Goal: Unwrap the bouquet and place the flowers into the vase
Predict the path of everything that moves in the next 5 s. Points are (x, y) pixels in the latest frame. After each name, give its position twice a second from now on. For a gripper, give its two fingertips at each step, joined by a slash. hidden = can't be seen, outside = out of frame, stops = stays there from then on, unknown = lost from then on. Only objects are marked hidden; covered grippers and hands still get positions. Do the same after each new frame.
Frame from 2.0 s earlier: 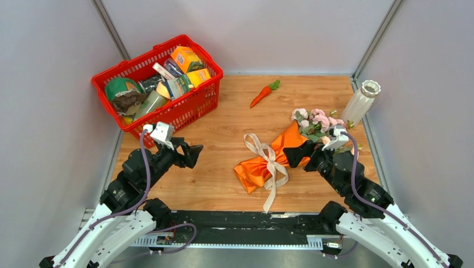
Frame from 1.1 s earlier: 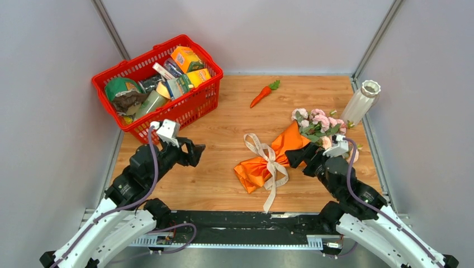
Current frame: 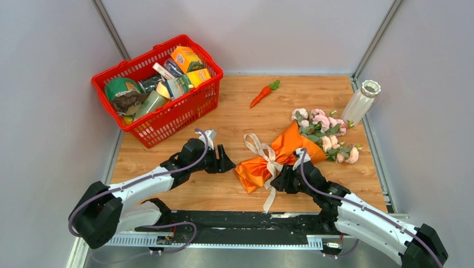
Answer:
cream ribbon: (268, 166) (268, 166) (268, 166) (267, 161) (268, 158) (268, 147) (268, 136) (272, 122) (273, 123) (266, 135) (269, 133)
robot's left gripper: (225, 166)/(235, 166) (230, 168)/(240, 168) (236, 168)/(241, 168) (238, 167)/(238, 167) (236, 165)/(236, 165) (236, 165)/(236, 165) (236, 165)/(236, 165) (236, 165)/(236, 165) (236, 165)/(236, 165) (236, 167)/(236, 167) (239, 168)/(239, 168)
robot's right gripper: (271, 184)/(278, 184) (272, 185)/(276, 185) (272, 183)/(275, 183) (274, 173)/(274, 173) (285, 149)/(285, 149) (288, 117)/(288, 117) (287, 88)/(287, 88) (300, 54)/(300, 54) (277, 86)/(288, 89) (276, 135)/(284, 137) (276, 155)/(284, 156)

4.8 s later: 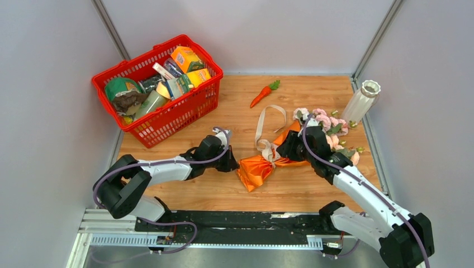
robot's right gripper: (277, 149)/(285, 151) (274, 156)/(281, 157) (283, 144)/(283, 144) (282, 145)/(289, 146) (279, 149)/(286, 153) (284, 155)/(285, 155) (305, 114)/(305, 114) (318, 66)/(318, 66) (293, 62)/(301, 64) (273, 136)/(278, 136) (268, 157)/(271, 156)

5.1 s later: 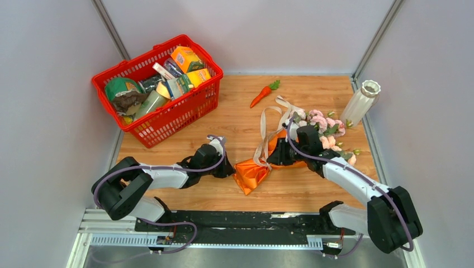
bunch of pink flowers: (321, 139) (321, 139) (321, 139) (324, 140) (327, 146) (327, 147) (326, 146) (321, 142) stops
robot's right gripper: (267, 160)/(270, 160) (265, 164)/(269, 163) (266, 164)/(269, 164) (271, 160)/(271, 160) (271, 166)/(273, 165) (269, 171)/(272, 170) (272, 166)/(272, 166) (258, 162)/(259, 161) (256, 166)/(260, 164) (258, 166)/(260, 165) (253, 165)/(256, 164)

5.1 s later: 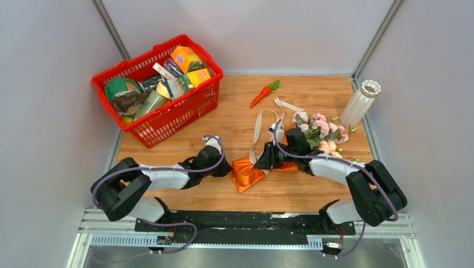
cream ribbon: (270, 131) (270, 131) (271, 131) (273, 130) (276, 122) (279, 115) (278, 105) (272, 122) (268, 142) (267, 146) (263, 147)
robot's left gripper: (231, 169)/(231, 169) (231, 169)/(231, 169) (231, 169)/(231, 169) (231, 168)/(231, 168) (231, 169)/(231, 169) (231, 169)/(231, 169) (231, 169)/(231, 169) (227, 142)/(240, 143) (240, 139)/(248, 152) (258, 145)/(264, 161) (269, 143)/(274, 152)
robot's right gripper: (254, 166)/(257, 165) (259, 159)/(262, 158) (258, 158)/(261, 157) (266, 142)/(266, 142) (272, 118)/(272, 118) (303, 47)/(303, 47) (297, 15)/(297, 15) (283, 67)/(283, 67) (267, 122)/(267, 122) (266, 131)/(266, 131) (265, 134)/(265, 134)

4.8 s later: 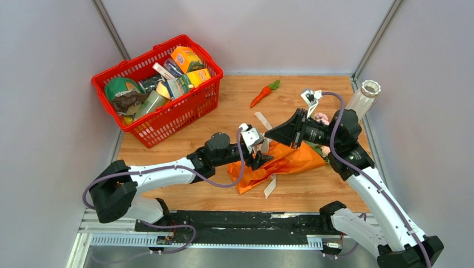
cream ribbon: (267, 148) (243, 142) (214, 134) (150, 139) (158, 151) (161, 164) (163, 168) (166, 171) (165, 171) (160, 172) (159, 168)
robot's left gripper: (266, 142)/(273, 157) (258, 134)/(258, 134) (175, 87)/(175, 87) (80, 79)/(80, 79) (141, 106)/(141, 106) (142, 142)/(142, 142) (138, 166)/(149, 153) (147, 154)/(161, 143) (186, 147)/(197, 147) (220, 159)/(230, 167) (235, 167)/(244, 179)
robot's right gripper: (265, 133)/(265, 133) (267, 134)/(270, 131) (268, 136)/(279, 131) (267, 138)/(279, 135) (268, 142)/(280, 138) (266, 144)/(279, 142) (267, 146)/(280, 144) (277, 146)/(292, 155) (287, 150)/(301, 164) (289, 154)/(300, 171) (295, 156)/(305, 175)

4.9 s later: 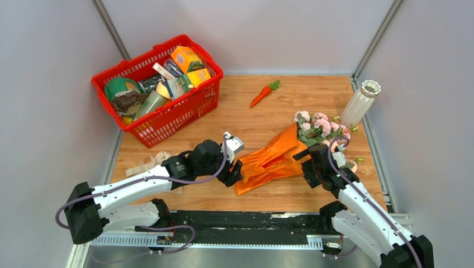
orange wrapping paper: (276, 161) (276, 161) (276, 159) (275, 158) (269, 155) (265, 152) (263, 150) stops
robot's left gripper: (234, 167)/(243, 178) (239, 174)/(246, 183) (242, 173)/(246, 178) (242, 169)/(242, 169) (228, 150)/(228, 150) (214, 143)/(217, 143) (207, 130)/(215, 131) (217, 148)/(225, 150) (207, 151)/(214, 153) (213, 137)/(222, 138) (211, 161)/(219, 163)
robot's right gripper: (294, 157)/(305, 175) (297, 162)/(305, 177) (298, 158)/(303, 167) (301, 156)/(306, 164) (303, 156)/(308, 164) (307, 156)/(311, 163) (307, 149)/(313, 155) (295, 148)/(302, 151) (295, 158)/(302, 162) (291, 147)/(301, 151) (276, 134)/(288, 138)

